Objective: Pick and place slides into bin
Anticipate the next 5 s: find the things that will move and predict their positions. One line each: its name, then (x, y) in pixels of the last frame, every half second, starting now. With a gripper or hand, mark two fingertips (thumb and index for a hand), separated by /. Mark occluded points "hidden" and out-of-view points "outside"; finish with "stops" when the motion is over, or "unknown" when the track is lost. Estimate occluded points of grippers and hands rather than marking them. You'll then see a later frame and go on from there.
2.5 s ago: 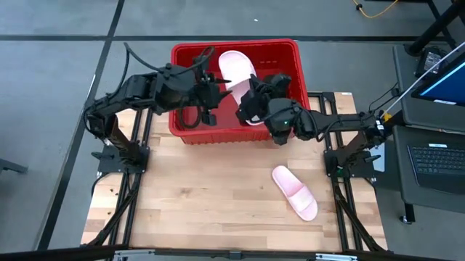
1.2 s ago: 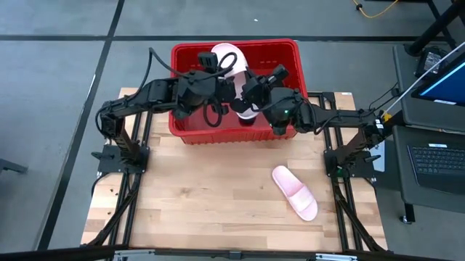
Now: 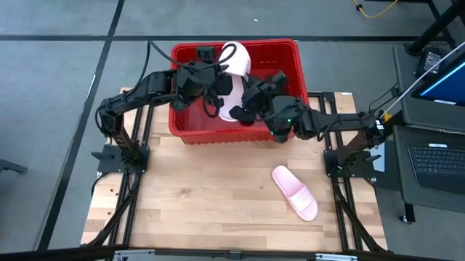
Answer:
pink slide sandal: (233, 81) (230, 77) (225, 79) (227, 76) (234, 82) (235, 86) (234, 88) (234, 86) (233, 84) (231, 87) (229, 91)
robot's left gripper: (227, 65)/(227, 66) (226, 60)/(226, 60) (222, 62)/(222, 62) (223, 60)/(223, 60) (231, 67)/(231, 67) (232, 74)/(232, 74) (232, 75)/(232, 75) (231, 72)/(231, 72) (228, 68)/(228, 68) (228, 75)/(228, 75) (226, 79)/(226, 80)
robot's right gripper: (242, 76)/(246, 73) (248, 91)/(256, 85) (252, 100)/(253, 100) (271, 105)/(271, 105) (286, 101)/(286, 101) (297, 103)/(297, 103) (292, 102)/(292, 102) (287, 102)/(287, 102) (288, 97)/(288, 97) stops

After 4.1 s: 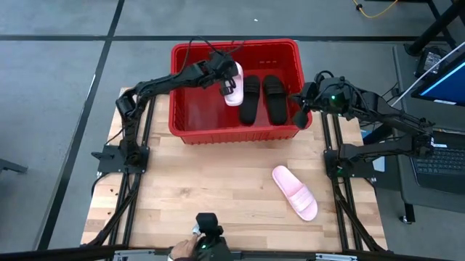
pink slide sandal: (233, 83) (231, 88) (229, 92) stops
human hand: (199, 243)/(196, 233) (200, 239)/(197, 231) (201, 236)/(198, 228) (201, 234)/(198, 226) (202, 234)/(199, 226) (203, 234)/(199, 226) (203, 235)/(199, 225) (205, 237)/(202, 227) (205, 244)/(202, 234) (201, 260)/(198, 251) outside
robot's left gripper: (229, 70)/(229, 70) (228, 76)/(228, 76) (226, 81)/(226, 81) (226, 82)/(226, 82) (227, 83)/(227, 83) (227, 84)/(227, 85) (226, 84)/(227, 89) (230, 83)/(231, 89) (232, 84)/(233, 91) (234, 75)/(235, 83) (226, 78)/(226, 81)
robot's right gripper: (288, 97)/(288, 97) (289, 97)/(289, 97) (289, 97)/(289, 97) (288, 97)/(288, 97) (288, 97)/(288, 97) (288, 97)/(288, 97) (283, 99)/(283, 99) (283, 98)/(283, 98) (283, 98)/(283, 98) (283, 98)/(283, 98) (278, 107)/(278, 107)

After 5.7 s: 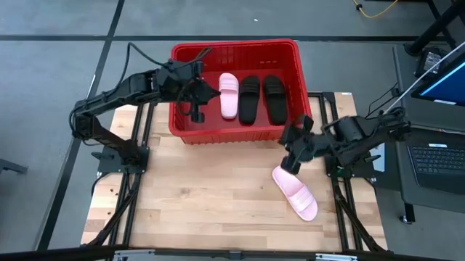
robot's left gripper: (220, 94)/(220, 94) (227, 101)/(227, 101) (234, 117)/(234, 117) (239, 133)/(239, 133) (239, 136)/(239, 137) (239, 137)/(239, 137) (239, 140)/(239, 140) stops
robot's right gripper: (279, 142)/(279, 142) (293, 162)/(293, 162) (304, 187)/(304, 187) (321, 199)/(321, 199) (320, 206)/(320, 206) (315, 215)/(315, 215) (313, 218)/(313, 213) (311, 213)/(312, 205) (308, 207)/(310, 200) (306, 202)/(308, 196) (306, 199)/(307, 198)

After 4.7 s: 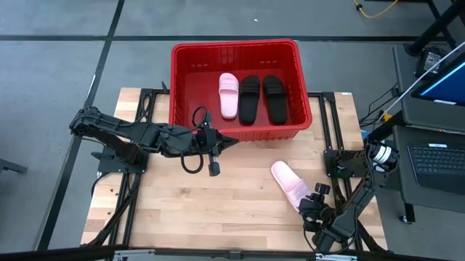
robot's right gripper: (306, 201)/(307, 196) (307, 199)/(307, 198) (304, 206)/(304, 205) (310, 209)/(310, 209) (310, 215)/(310, 215) (301, 212)/(303, 209) (302, 210)/(305, 205) (302, 208)/(305, 203) (304, 203)/(307, 198) (303, 201)/(306, 196) (300, 199)/(303, 194)

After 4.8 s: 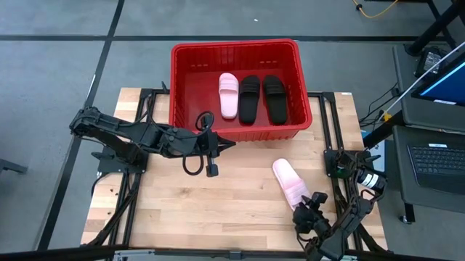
pink slide sandal: (293, 187) (292, 185) (292, 184) (290, 190) (281, 187) (272, 182) (259, 171) (249, 169) (239, 168) (232, 167) (232, 165)
robot's left gripper: (236, 143)/(236, 144) (236, 143)/(236, 144) (236, 143)/(236, 144) (236, 143)/(236, 144) (236, 147)/(236, 147) (237, 149)/(237, 149) (239, 143)/(238, 145) (239, 142)/(238, 150) (238, 155)/(235, 161) stops
robot's right gripper: (300, 200)/(303, 195) (301, 197)/(304, 192) (303, 194)/(303, 193) (305, 195)/(305, 195) (302, 190)/(302, 190) (291, 179)/(291, 179) (279, 168)/(279, 168) (267, 162)/(267, 161) (257, 162)/(257, 162) (253, 158)/(253, 158) (253, 158)/(253, 157)

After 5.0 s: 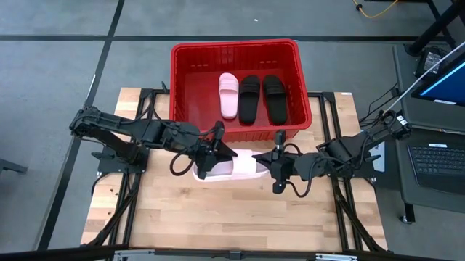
pink slide sandal: (232, 165) (232, 165) (230, 147) (228, 130) (223, 110) (217, 90) (209, 86) (206, 88) (203, 90) (202, 93) (205, 94)
robot's left gripper: (237, 156)/(236, 158) (237, 155)/(236, 156) (236, 149)/(236, 149) (228, 124)/(228, 124) (221, 100)/(221, 101) (209, 75)/(209, 75) (204, 72)/(204, 72) (200, 74)/(200, 74) (198, 81)/(198, 81) (198, 82)/(198, 82) (202, 86)/(202, 86)
robot's right gripper: (253, 158)/(253, 157) (252, 157)/(252, 157) (254, 148)/(254, 146) (257, 142)/(259, 134) (259, 126)/(262, 121) (263, 102)/(263, 101) (260, 96)/(260, 95) (262, 92)/(262, 92) stops

